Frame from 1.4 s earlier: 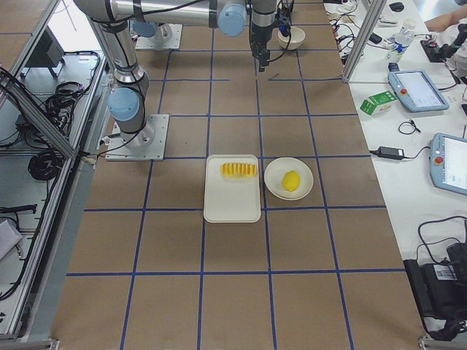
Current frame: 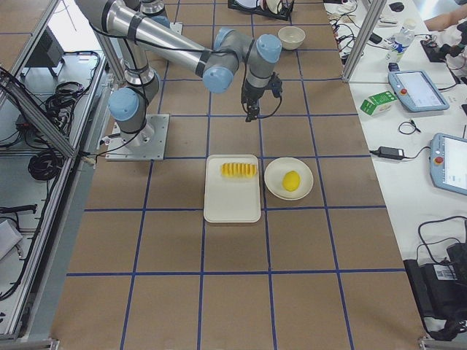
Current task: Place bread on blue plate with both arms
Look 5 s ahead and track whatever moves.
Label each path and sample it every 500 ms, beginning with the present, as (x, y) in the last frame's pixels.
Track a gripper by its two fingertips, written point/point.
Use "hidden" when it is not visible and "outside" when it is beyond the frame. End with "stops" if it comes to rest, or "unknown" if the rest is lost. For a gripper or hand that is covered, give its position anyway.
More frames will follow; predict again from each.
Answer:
yellow ridged bread: (239, 170) (239, 170) (239, 170) (239, 170) (238, 169) (238, 168) (239, 168) (240, 167) (247, 155) (252, 142) (254, 127)
right gripper: (249, 122)/(249, 118) (246, 155)/(246, 150) (244, 169)/(244, 162) (243, 177)/(243, 169) (242, 175)/(242, 168) (241, 173)/(242, 166) (241, 172)/(242, 165) (242, 170)/(243, 164) (250, 158)/(250, 152) (255, 145)/(255, 140) (257, 130)/(257, 124)

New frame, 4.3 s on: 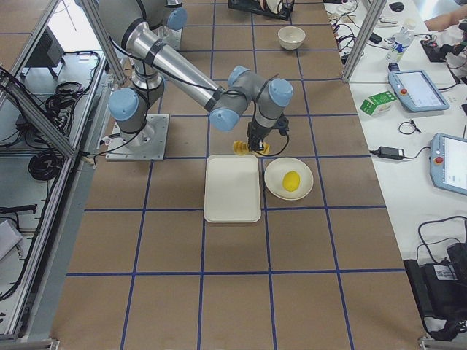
yellow ridged bread: (251, 148) (253, 133) (255, 118) (257, 102) (254, 91) (252, 81) (250, 72) (251, 72) stops
right gripper: (255, 151)/(255, 145) (256, 136)/(256, 130) (258, 120)/(258, 115) (259, 105)/(259, 99) (257, 94)/(257, 88) (254, 83)/(254, 78) (253, 74)/(253, 69) (257, 74)/(257, 69) (262, 74)/(261, 69) (265, 74)/(265, 69) (264, 69)/(263, 64)

